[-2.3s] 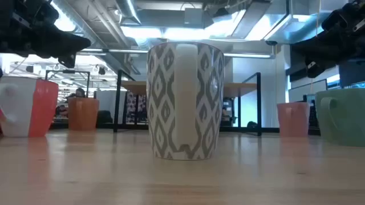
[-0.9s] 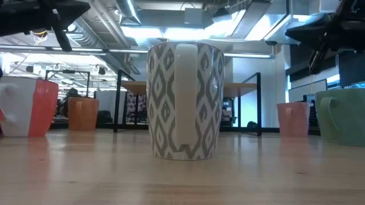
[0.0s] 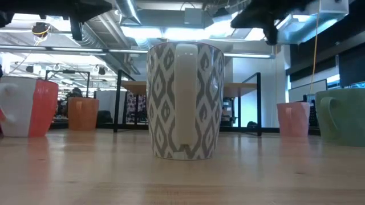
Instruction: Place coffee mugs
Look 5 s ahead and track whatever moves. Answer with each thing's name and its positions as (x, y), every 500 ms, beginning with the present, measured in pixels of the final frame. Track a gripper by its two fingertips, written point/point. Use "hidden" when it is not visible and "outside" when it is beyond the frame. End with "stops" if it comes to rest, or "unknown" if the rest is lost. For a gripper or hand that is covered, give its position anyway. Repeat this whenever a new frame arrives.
orange speckled mug: hidden hidden hidden hidden hidden hidden (214, 50) (225, 68) (227, 71) stops
robot's right gripper: (228, 27)/(228, 28) (204, 57)/(212, 64) (199, 88)/(216, 95) (195, 107)/(208, 109) (201, 106)/(204, 107) (209, 52)/(212, 53) (220, 43)/(223, 43) (227, 67)/(230, 67) (229, 71)/(231, 71) (227, 72)/(233, 72) (232, 61)/(240, 60)

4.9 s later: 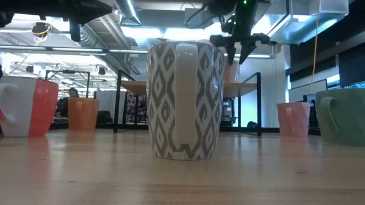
gray diamond-patterned mug: (185, 100) (185, 100) (185, 100) (185, 100) (183, 101) (183, 102) (186, 103) (186, 103) (187, 103) (188, 95) (192, 75)
robot's left gripper: (112, 10)/(112, 10) (112, 10)/(112, 9) (121, 10)/outside (124, 11)/outside (126, 70)/(123, 58) (141, 81)/(138, 69) (142, 77)/(139, 65) (139, 78)/(135, 65) (139, 79)/(135, 66) (139, 79)/(135, 66) (88, 17)/outside
robot's right gripper: (231, 65)/(240, 64) (220, 35)/(226, 37) outside/(229, 8) outside (221, 49)/(230, 69) (206, 89)/(217, 97) (244, 36)/(249, 52) (211, 73)/(230, 86) (206, 80)/(218, 85) (212, 84)/(215, 86) (198, 39)/(201, 40)

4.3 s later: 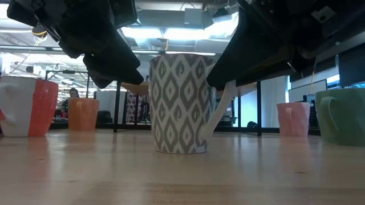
gray diamond-patterned mug: (187, 103) (190, 83) (194, 63) (197, 51) (201, 69) (203, 70) stops
robot's left gripper: (139, 79)/(135, 66) (107, 48)/(98, 31) outside outside outside outside outside outside outside outside (78, 34)/(73, 22)
robot's right gripper: (211, 84)/(216, 87) (208, 69)/(212, 71) (184, 22)/(188, 23) (198, 43)/(201, 43) (200, 64)/(202, 64) (201, 66)/(203, 66) (200, 67)/(205, 67) (198, 67)/(206, 67) (198, 60)/(209, 60) (177, 31)/(188, 35) (145, 29)/(161, 45)

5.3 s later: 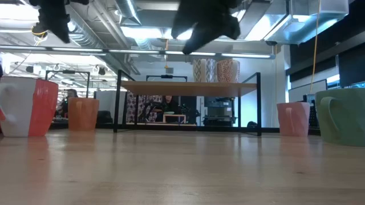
red and white striped mug: (26, 107) (26, 107) (26, 107) (24, 107) (49, 90) (82, 91) (111, 96) (125, 103) (131, 106) stops
robot's left gripper: (67, 43)/(66, 34) (35, 73)/(34, 70) (42, 90)/(37, 88) (38, 101)/(34, 100) (56, 89)/(56, 89) (90, 91)/(90, 91) (110, 97)/(111, 97) (121, 99)/(122, 98) (121, 86)/(122, 82) (97, 5)/outside outside
robot's right gripper: (174, 38)/(185, 52) (175, 38)/(183, 53) (164, 35)/(175, 50) (158, 50)/(170, 63) (184, 59)/(190, 72) (213, 75)/(217, 87) (218, 77)/(221, 89) (210, 73)/(216, 84) (203, 61)/(209, 76) outside/(178, 38) (120, 29)/(160, 58)

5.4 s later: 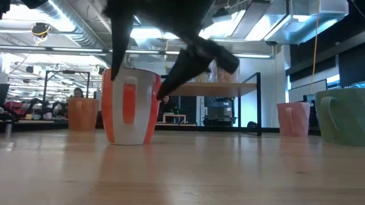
red and white striped mug: (131, 106) (127, 106) (129, 105) (134, 69) (145, 34) (155, 35) (162, 48) (171, 60) (178, 67) (179, 69) (179, 71)
robot's right gripper: (116, 79)/(158, 97) (111, 88)/(144, 102) (126, 100)/(130, 102) (132, 53)/(136, 54) (146, 18)/(149, 19) (148, 29)/(150, 30) (164, 48)/(166, 49) (172, 61)/(174, 61) (176, 66)/(177, 67) (177, 70)/(180, 70) (171, 71)/(179, 72)

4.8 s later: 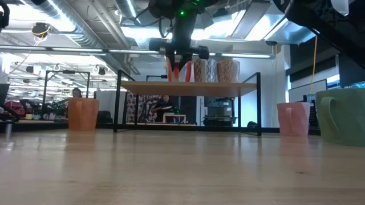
blue and white striped mug: hidden hidden hidden hidden hidden hidden hidden hidden (58, 78) (61, 85) (66, 85)
robot's left gripper: outside outside outside outside outside outside outside outside (82, 75)/(81, 75) (92, 77)/(91, 77) (90, 82)/(89, 81)
robot's right gripper: (174, 72)/(177, 72) (171, 65)/(183, 67) (170, 39)/(183, 43) (179, 26)/(192, 34) (147, 17)/(165, 41) outside/(150, 30) outside/(150, 29) (121, 7)/(149, 39) (114, 19)/(142, 46) (29, 17)/(77, 51) outside/(39, 73)

